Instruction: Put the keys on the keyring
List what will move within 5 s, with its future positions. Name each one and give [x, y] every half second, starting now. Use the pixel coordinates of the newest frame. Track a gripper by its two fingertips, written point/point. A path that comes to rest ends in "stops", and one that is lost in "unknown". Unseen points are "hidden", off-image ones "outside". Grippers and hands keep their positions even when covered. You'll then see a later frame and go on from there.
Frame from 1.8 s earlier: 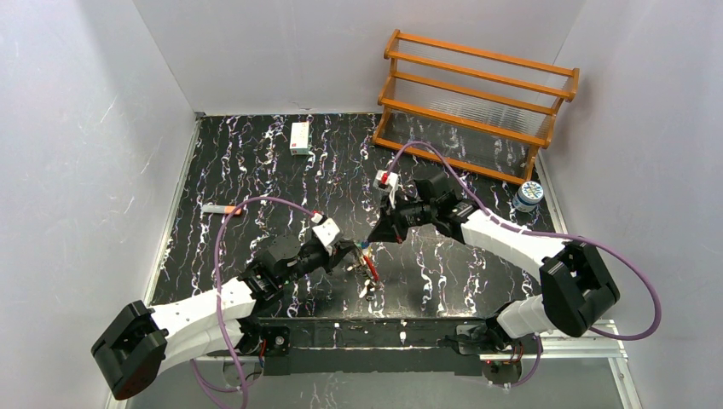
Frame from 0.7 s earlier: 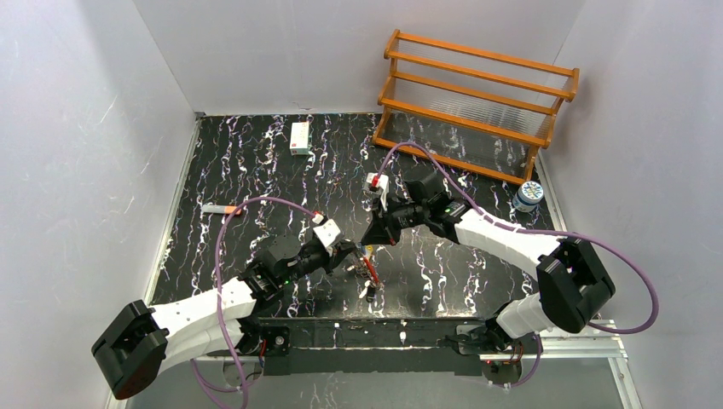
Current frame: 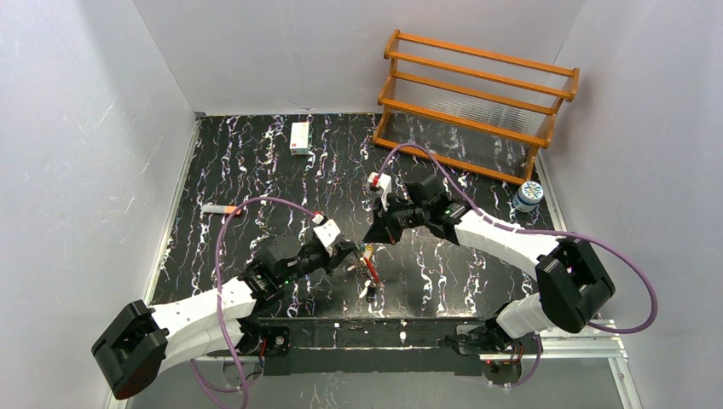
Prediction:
key with blue tag: [364, 247] [364, 248] [366, 250] [365, 250] [367, 252] [367, 257] [367, 259] [367, 258] [368, 254] [371, 260] [373, 264]
key with yellow tag: [368, 251] [369, 251] [369, 256] [372, 257] [373, 257] [367, 264] [365, 267] [372, 259] [374, 257] [382, 278] [384, 284]
robot's left gripper: [357, 247]/[357, 247] [357, 247]/[357, 247] [359, 248]/[359, 248] [361, 251]/[361, 251] [361, 251]/[361, 251] [361, 251]/[361, 251] [361, 252]/[361, 252] [362, 252]/[362, 252] [359, 245]/[363, 253] [358, 246]/[363, 254] [365, 250]/[368, 257]
robot's right gripper: [364, 239]/[364, 239] [367, 242]/[371, 234] [368, 253]/[370, 241] [365, 247]/[366, 242] [366, 248]/[366, 248] [367, 251]/[367, 249] [366, 254]/[365, 240] [363, 249]/[363, 247] [364, 245]/[364, 245] [370, 250]/[370, 250] [369, 254]/[369, 254]

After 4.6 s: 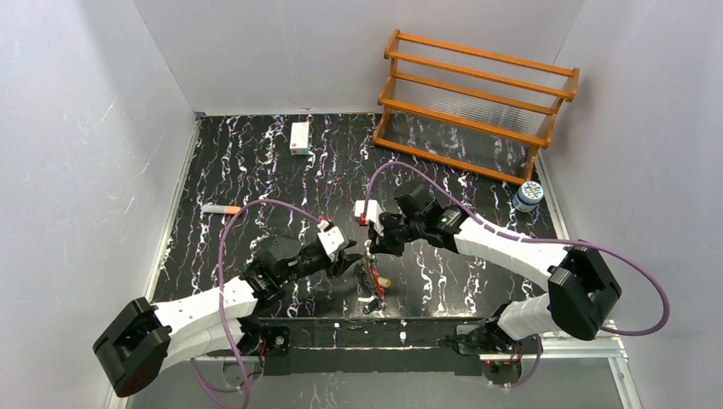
key with yellow tag: [384, 282] [384, 284] [384, 284] [382, 282] [374, 277] [379, 281] [380, 283] [379, 284] [383, 287] [391, 295] [394, 298]
key with green tag: [368, 261] [368, 265] [368, 267] [366, 266] hidden hidden hidden hidden hidden [358, 273] [358, 273]
robot's right gripper: [370, 251]/[370, 251] [368, 254]/[368, 254] [366, 254]/[366, 254] [367, 254]/[367, 254] [367, 252]/[368, 235] [372, 249]/[372, 236] [369, 253]/[367, 244] [367, 248]/[367, 248] [372, 241]/[372, 241] [369, 253]/[369, 253] [369, 257]/[369, 257]

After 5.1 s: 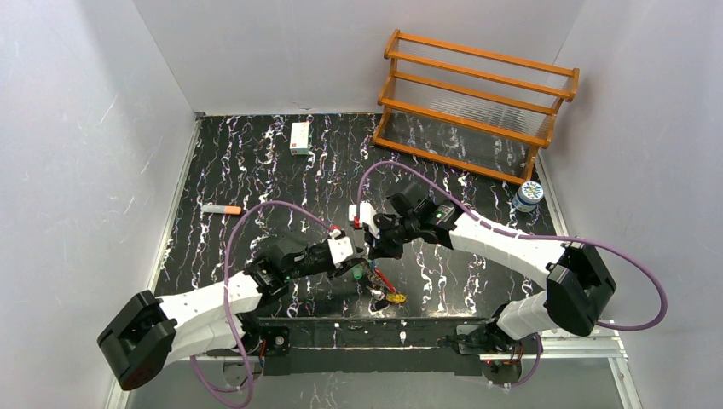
key with blue tag: [372, 264] [372, 266] [369, 260] [368, 258] [368, 257] [367, 255] [366, 253] [365, 251] [365, 252] [367, 256] [367, 258]
key with yellow tag: [394, 298] [395, 298] [389, 295] [382, 290] [379, 285] [376, 284] stops
key with black tag: [381, 305] [382, 306] [377, 303] [373, 300] [371, 296] stops
robot's right gripper: [369, 257]/[369, 257] [369, 257]/[369, 257] [366, 250]/[367, 237] [369, 251]/[368, 239] [367, 249]/[367, 247] [367, 251]/[367, 245] [367, 248]/[367, 244] [367, 244]/[367, 244] [366, 249]/[366, 246] [365, 248]/[364, 234] [363, 250]/[361, 241]

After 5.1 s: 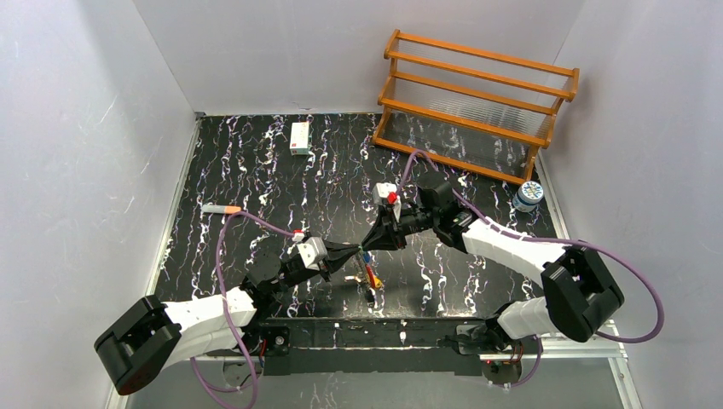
key with yellow tag: [374, 280] [373, 280] [376, 281] [378, 282] [375, 283] [373, 278] [365, 274] stops
key with green tag: hidden [364, 259] [363, 261] [355, 269] [351, 275] hidden hidden hidden hidden hidden hidden
key with black tag: [369, 295] [369, 297] [367, 303] [370, 309] [371, 311] [366, 306] [362, 301] stops
robot's left gripper: [360, 248]/[360, 248] [358, 244]/[361, 249] [353, 233]/[362, 248] [359, 247]/[362, 255] [365, 257]/[365, 259] [364, 254]/[364, 254] [358, 250]/[358, 250] [356, 245]/[356, 245] stops

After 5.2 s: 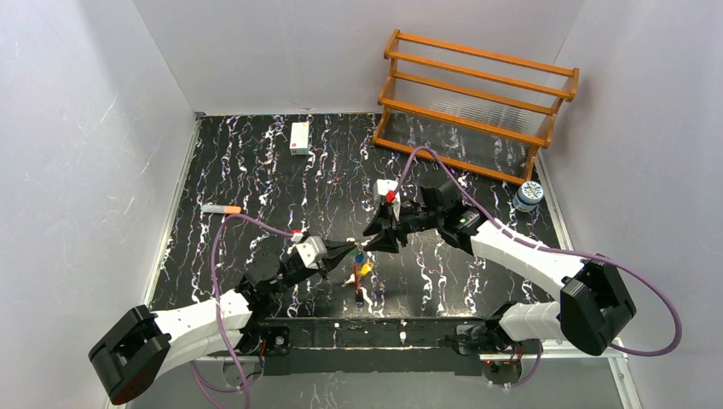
robot's left gripper: [356, 245]/[356, 245] [356, 245]/[356, 245] [356, 245]/[356, 245] [355, 237]/[361, 249] [365, 245]/[367, 252] [368, 251]/[369, 255] [369, 252]/[369, 252] [359, 250]/[359, 250] stops
robot's right gripper: [363, 248]/[363, 234] [360, 248]/[359, 240] [358, 244]/[358, 244] [369, 240]/[369, 240] [367, 252]/[367, 252] [368, 252]/[368, 252] [368, 254]/[369, 251] [366, 248]/[368, 234] [366, 246]/[367, 235] [362, 248]/[362, 241] [363, 248]/[363, 245]

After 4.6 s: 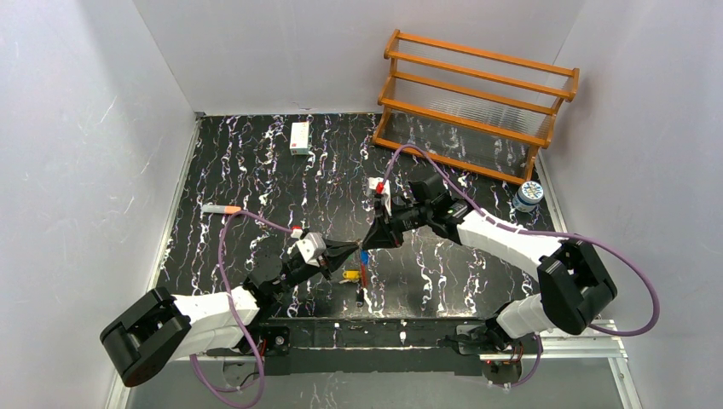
key with yellow tag: [350, 276] [350, 276] [350, 275] [350, 275] [350, 275] [351, 275] [353, 271] [355, 271] [366, 285] [365, 284] [362, 280]
key with green tag: hidden hidden hidden hidden hidden hidden [357, 252] [356, 256] [350, 268] [346, 264] [343, 262]

